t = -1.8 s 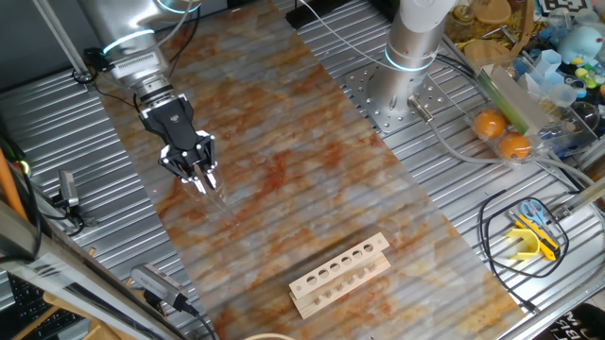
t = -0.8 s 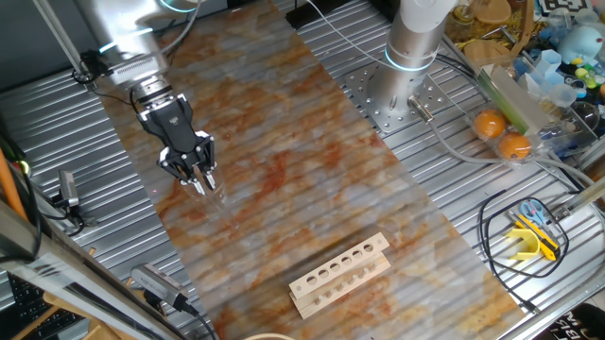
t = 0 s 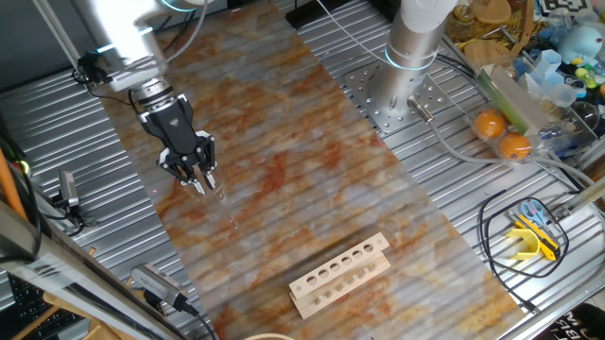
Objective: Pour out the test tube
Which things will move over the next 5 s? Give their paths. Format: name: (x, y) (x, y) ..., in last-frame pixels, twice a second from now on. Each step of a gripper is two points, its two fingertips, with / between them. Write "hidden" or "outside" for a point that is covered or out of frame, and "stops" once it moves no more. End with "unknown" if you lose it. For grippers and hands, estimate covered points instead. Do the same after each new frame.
clear glass test tube: (216, 197) (216, 195) (216, 191) (216, 188) (216, 186) (217, 184) (219, 184) (221, 185) (222, 186) stops
gripper: (210, 189)/(205, 192) (210, 185)/(205, 188) (209, 180)/(204, 183) (209, 177)/(204, 180) (210, 173)/(205, 176) (212, 170)/(206, 173) (215, 169)/(209, 171) (219, 168)/(212, 170) (222, 169)/(215, 170) (222, 169)/(216, 170) (229, 176)/(223, 176)

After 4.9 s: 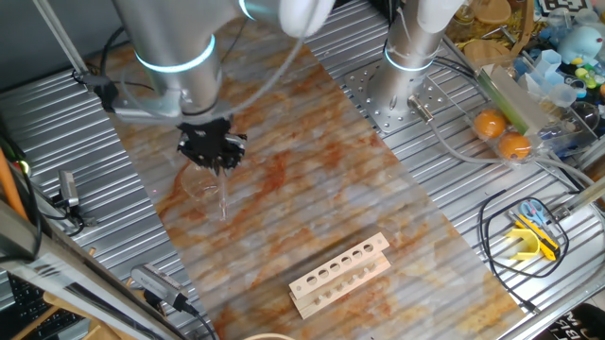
clear glass test tube: (222, 189) (232, 196) (240, 201) (244, 204) (245, 205) (247, 204) hidden hidden hidden hidden hidden
gripper: (227, 174)/(220, 174) (236, 181)/(229, 181) (244, 188)/(237, 187) (249, 190)/(242, 190) (249, 190)/(242, 190) (249, 189)/(242, 190) (248, 189)/(242, 190) (257, 189)/(251, 191) (269, 199)/(262, 201) (284, 206)/(277, 208) (290, 211)/(283, 213)

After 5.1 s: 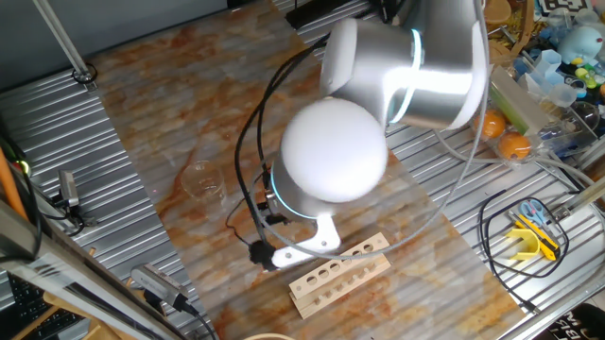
gripper: (290, 211)/(283, 213) (289, 210)/(283, 213) (292, 213)/(286, 216) (304, 224)/(298, 228) (315, 233)/(310, 237) (318, 236)/(312, 239) (316, 237)/(310, 241) (313, 242)/(307, 245) (309, 246)/(304, 250) stops

